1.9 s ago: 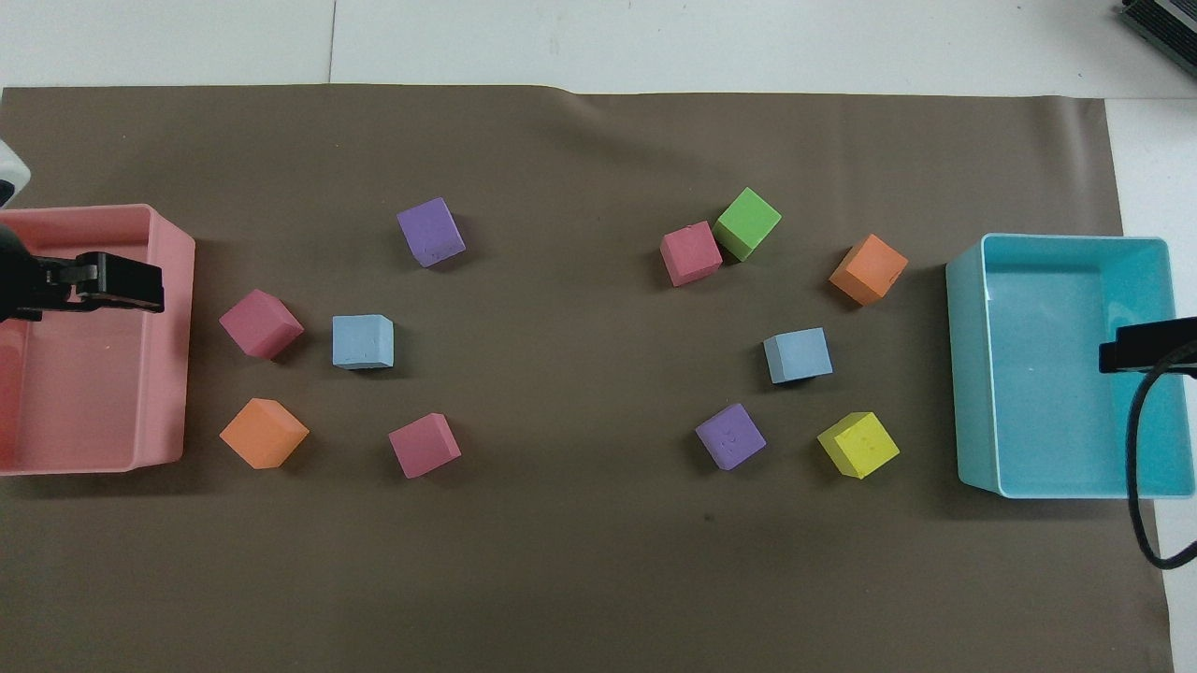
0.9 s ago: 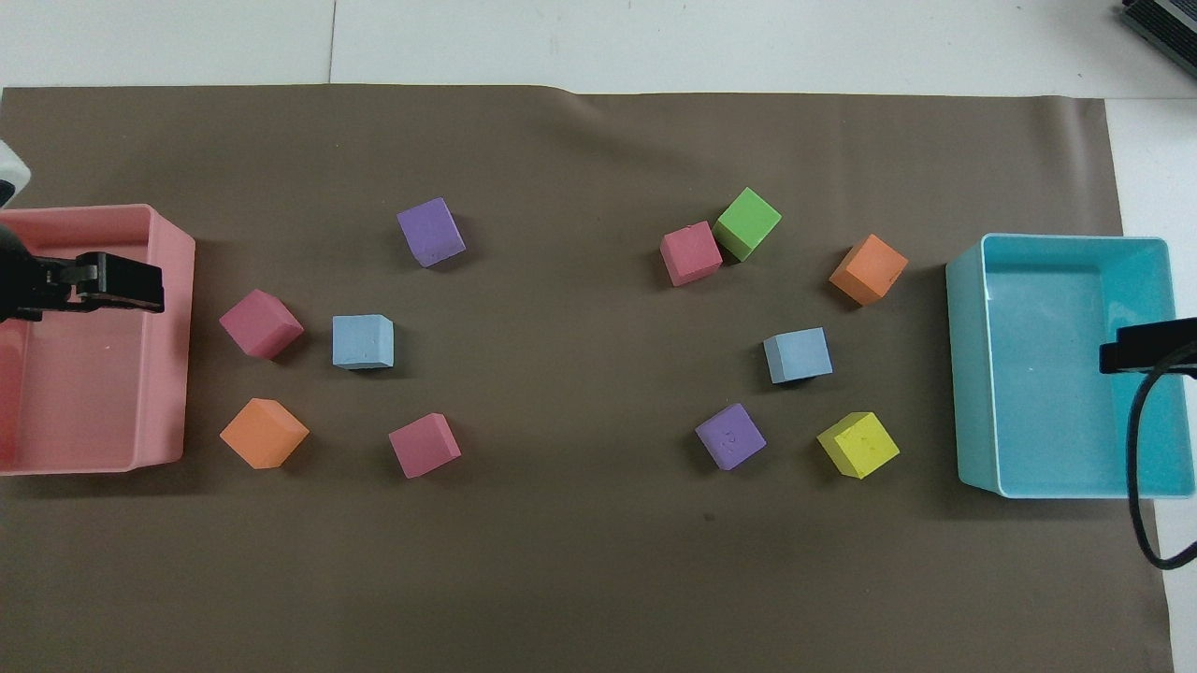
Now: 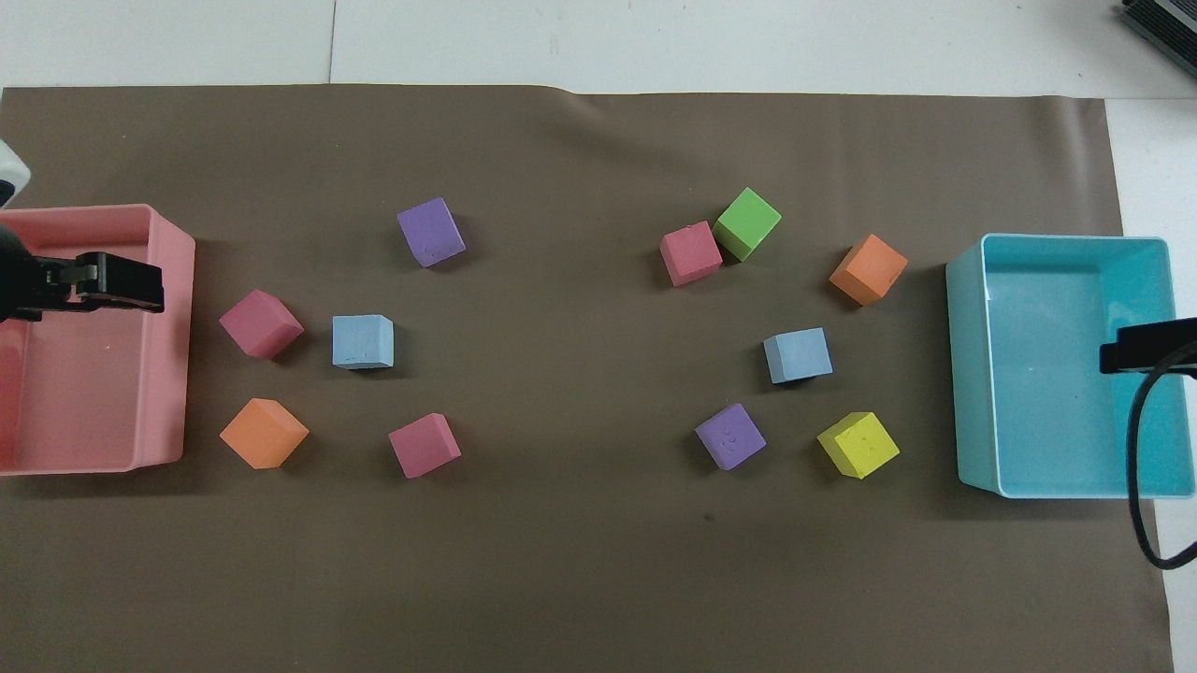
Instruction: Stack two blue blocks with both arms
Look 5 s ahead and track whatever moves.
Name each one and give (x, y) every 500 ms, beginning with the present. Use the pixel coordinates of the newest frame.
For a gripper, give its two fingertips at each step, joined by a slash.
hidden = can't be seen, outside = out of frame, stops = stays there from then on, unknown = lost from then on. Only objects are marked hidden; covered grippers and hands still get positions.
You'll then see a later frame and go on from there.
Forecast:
robot's right gripper: outside/(1114, 358) outside/(1113, 358) outside/(1113, 360) outside/(1113, 360) outside/(1120, 361) (1129, 360)/(1018, 358) (967, 328)/(876, 334) (877, 330)/(801, 340) (849, 328)/(781, 341) (833, 340)/(770, 352) (836, 343)/(774, 356)

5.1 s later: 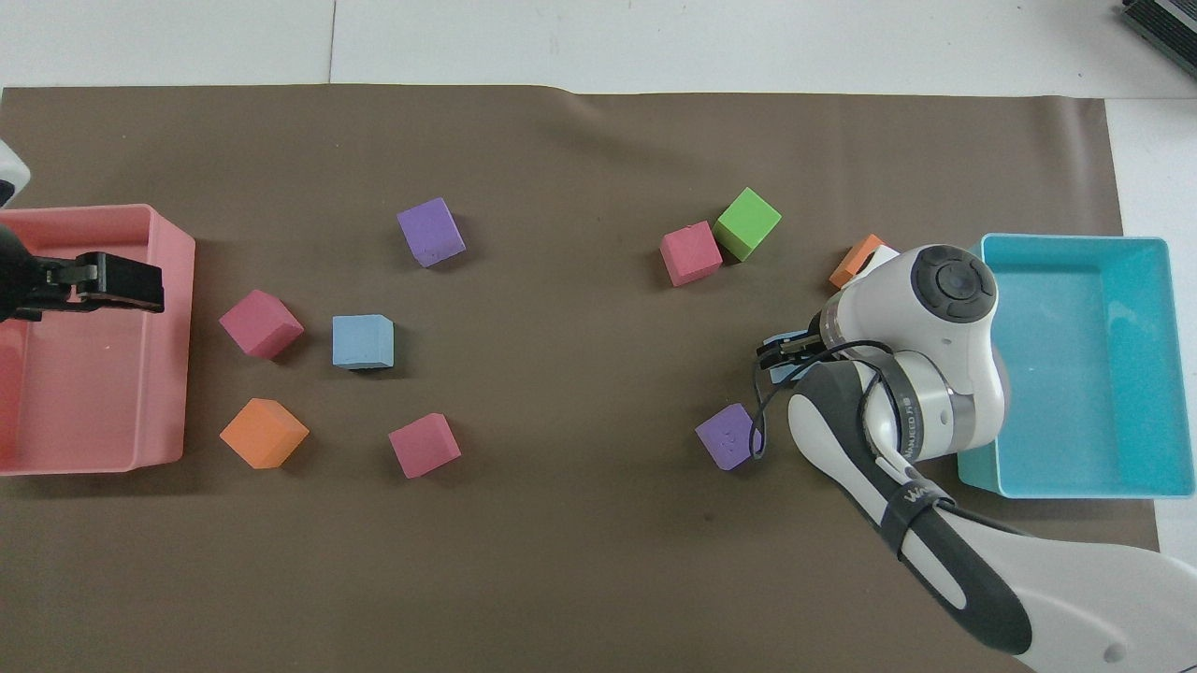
light blue block: (797, 355) (795, 355) (797, 354) (803, 343) (817, 327) (782, 321) (731, 316) hidden hidden hidden hidden
robot's left gripper: (149, 297)/(32, 307) (149, 297)/(32, 307) (149, 297)/(32, 307) (149, 297)/(32, 307) (149, 297)/(32, 307) (149, 297)/(33, 307) (149, 297)/(32, 307) (150, 298)/(33, 307) (200, 333)/(95, 341) (224, 349)/(126, 358) (243, 347)/(150, 355)
robot's right gripper: (836, 343)/(774, 356) (835, 350)/(774, 363) (821, 353)/(781, 362) (823, 339)/(782, 348) (855, 331)/(810, 340) (818, 325)/(768, 330) (713, 329)/(663, 330) (636, 347)/(589, 346) (596, 354)/(552, 352) (607, 354)/(565, 352) (612, 356)/(569, 357)

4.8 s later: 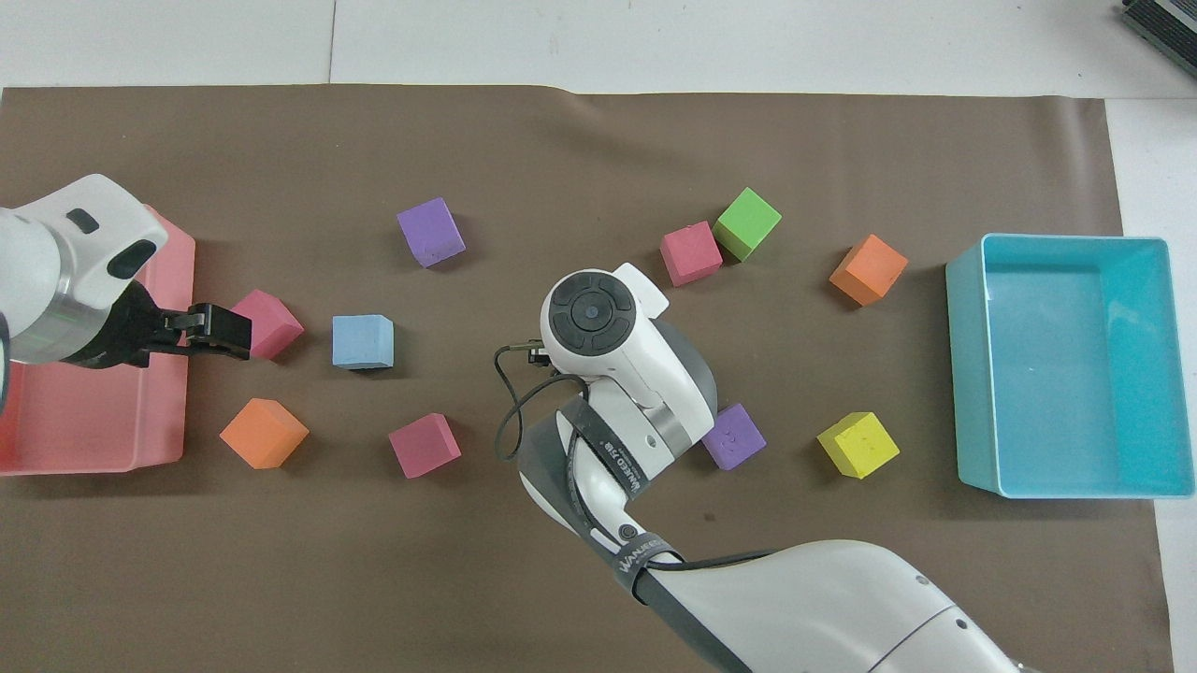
robot's left gripper: (238, 347)/(143, 355) (244, 347)/(151, 355) (248, 344)/(156, 351) (326, 327)/(244, 337) (376, 318)/(303, 327) (379, 317)/(308, 324) (387, 324)/(319, 329) (388, 328)/(320, 332) (391, 336)/(324, 340) (393, 341)/(328, 344) (386, 339)/(338, 341)
robot's right gripper: (612, 356)/(569, 356) (612, 359)/(570, 360) (619, 359)/(562, 362) (625, 344)/(558, 348) (647, 320)/(574, 320) (658, 318)/(587, 314) (642, 326)/(628, 324) (650, 334)/(650, 334) (641, 342)/(640, 342) stops

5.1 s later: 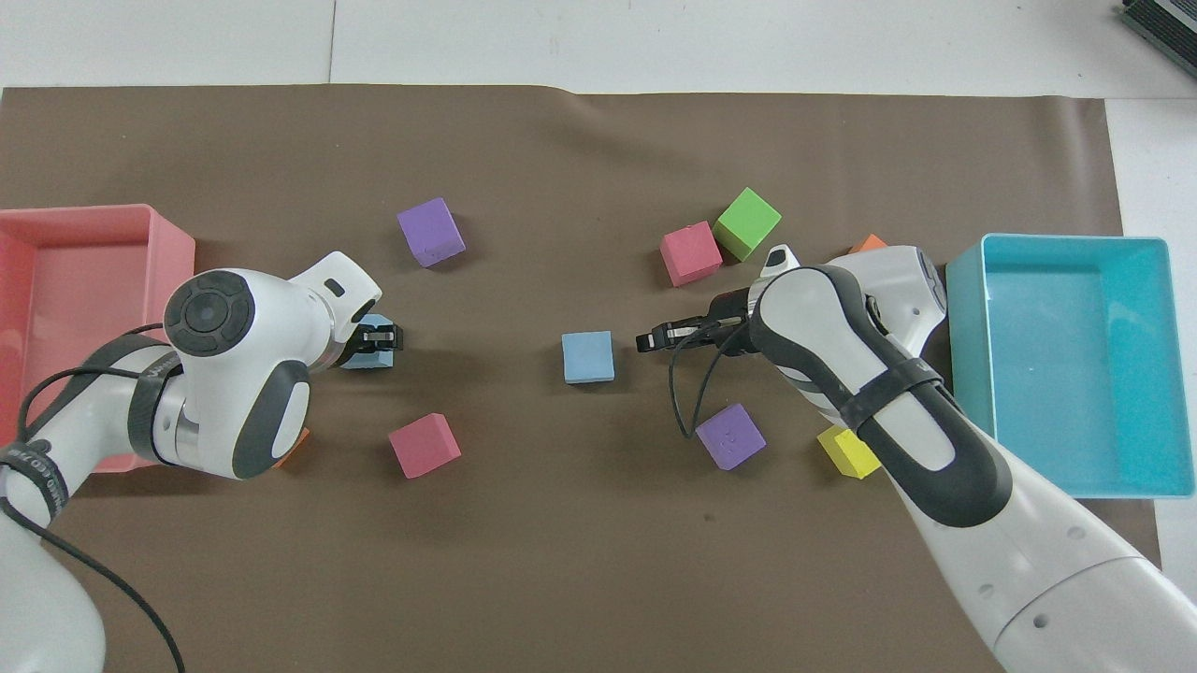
light blue block: (363, 342) (365, 331) (425, 324) (494, 336) hidden hidden hidden hidden hidden hidden hidden
robot's left gripper: (385, 339)/(339, 340) (382, 328)/(340, 331) (443, 317)/(400, 324) (520, 332)/(476, 340) (574, 341)/(528, 348) (604, 349)/(560, 356) (606, 338)/(564, 346) (601, 338)/(558, 345) (611, 346)/(568, 352) stops

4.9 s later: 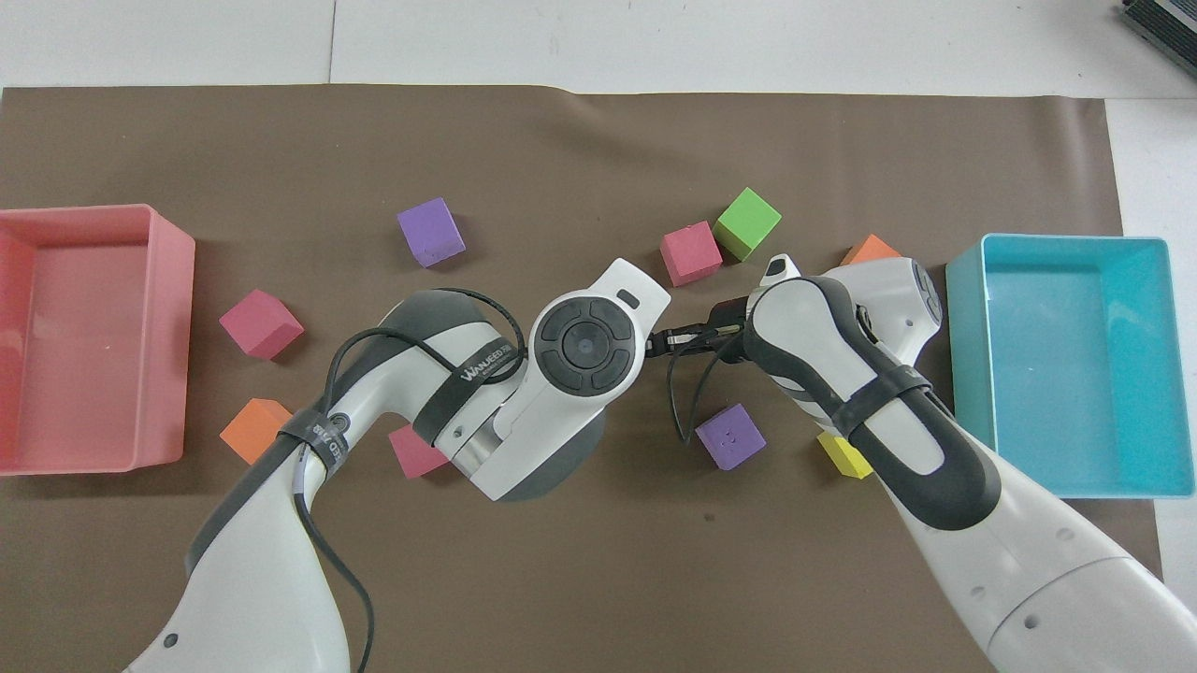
robot's left gripper: (610, 347)/(567, 353) (608, 347)/(565, 353) (608, 350)/(566, 356) (619, 348)/(555, 357) (621, 329)/(555, 339) (572, 304)/(497, 317) (419, 276)/(329, 283) (299, 276)/(202, 282) (191, 291)/(86, 298) (138, 297)/(22, 305) (127, 301)/(9, 311)
robot's right gripper: (645, 348)/(645, 348) (645, 348)/(645, 348) (645, 348)/(645, 348) (645, 348)/(645, 348) (646, 350)/(645, 350) (650, 348)/(650, 348) (661, 333)/(661, 333) (701, 322)/(692, 325) (831, 284)/(770, 298) (934, 262)/(854, 268) (1059, 277)/(965, 274)

